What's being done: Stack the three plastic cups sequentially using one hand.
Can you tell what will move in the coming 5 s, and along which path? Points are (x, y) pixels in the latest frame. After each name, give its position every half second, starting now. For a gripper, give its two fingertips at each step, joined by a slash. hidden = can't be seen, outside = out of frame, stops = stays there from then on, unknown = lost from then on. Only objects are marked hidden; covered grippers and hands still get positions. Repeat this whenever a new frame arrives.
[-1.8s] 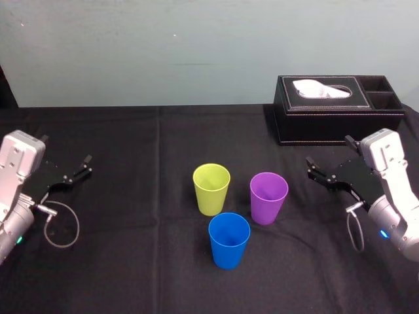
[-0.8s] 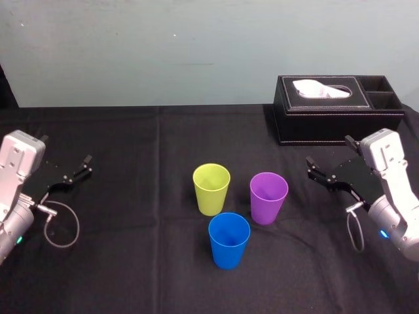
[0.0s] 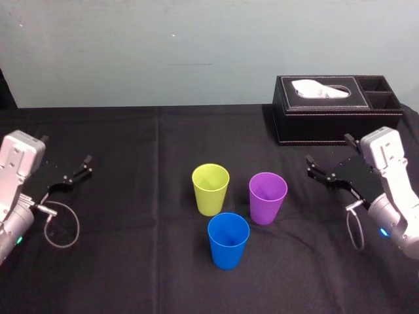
robot's right gripper: (306, 154)/(342, 135) (316, 151)/(351, 131) (326, 148)/(361, 127) (324, 175)/(354, 149) (314, 203)/(341, 176) (299, 222)/(326, 195) (295, 228)/(323, 201) (292, 227)/(319, 201) (282, 224)/(309, 198) (271, 222)/(299, 197) (266, 220)/(294, 195)

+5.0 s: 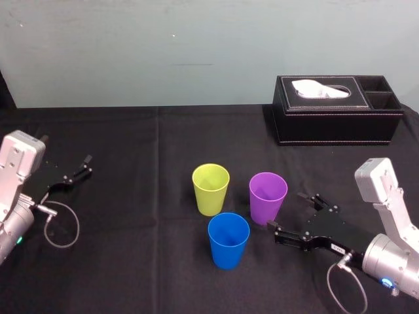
purple plastic cup: (268, 198) (268, 198) (268, 198) (268, 198) (268, 198) (268, 198) (268, 197) (270, 194) (277, 177) (266, 147) (238, 142)
robot's right gripper: (266, 220)/(294, 195) (262, 216)/(290, 192) (257, 212)/(286, 189) (252, 205)/(281, 183) (249, 202)/(278, 181) (251, 200)/(275, 182) (253, 199)/(274, 183) (253, 198)/(275, 182) (265, 178)/(288, 163) (246, 145)/(270, 127) (218, 146)/(241, 126)

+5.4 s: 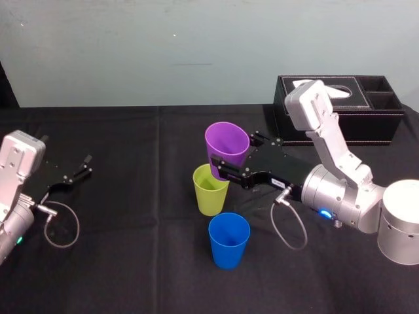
purple plastic cup: (227, 150) (222, 154) (218, 158) (216, 160) (214, 162) (212, 164) (211, 177) (211, 183) stops
robot's right gripper: (210, 154)/(232, 134) (203, 158)/(225, 138) (202, 162)/(224, 143) (200, 163)/(222, 145) (199, 165)/(221, 147) (197, 167)/(218, 149) (194, 170)/(222, 147) (193, 171)/(223, 146) (201, 165)/(231, 140) (229, 174)/(259, 148) (248, 209)/(273, 178)

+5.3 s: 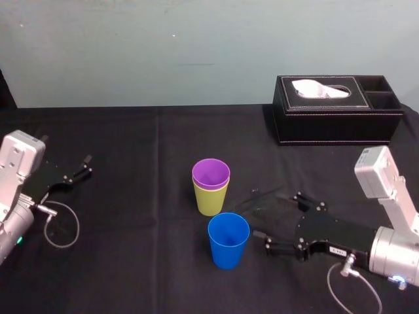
robot's right gripper: (251, 232)/(274, 198) (251, 256)/(273, 222) (244, 261)/(266, 227) (236, 262)/(259, 229) (228, 261)/(251, 228) (222, 260)/(245, 227) (216, 257)/(239, 224) (213, 255)/(236, 224) (214, 253)/(234, 226) (216, 250)/(233, 228) (216, 249)/(233, 227)

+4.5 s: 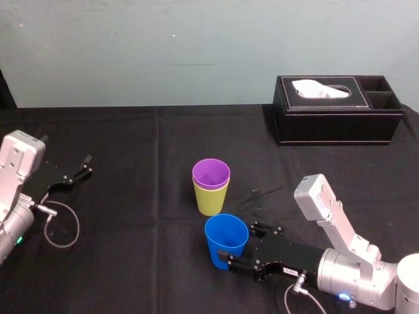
blue plastic cup: (227, 240) (227, 239) (237, 213) (232, 189) (228, 166) (223, 148) (219, 151) (216, 154) (215, 158) (214, 161) (213, 165)
robot's right gripper: (216, 250)/(233, 228) (216, 249)/(233, 227) (226, 221)/(244, 199) (229, 175)/(249, 155) (221, 157)/(242, 137) (210, 155)/(230, 136) (205, 157)/(226, 139) (204, 160)/(225, 142) (203, 162)/(223, 145) (202, 168)/(222, 151) (202, 169)/(222, 153)

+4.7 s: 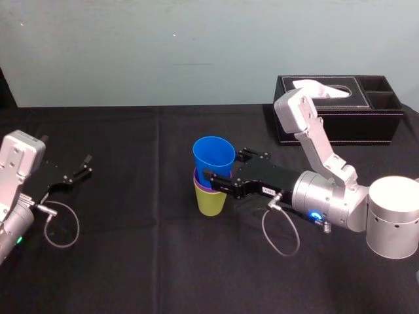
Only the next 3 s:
blue plastic cup: (213, 163) (212, 166) (211, 171) (211, 179) stops
robot's right gripper: (202, 169)/(222, 152) (202, 169)/(222, 152) (199, 172)/(226, 150) (199, 173)/(227, 149) (218, 160)/(248, 137) (269, 155)/(301, 135) (283, 168)/(315, 148)

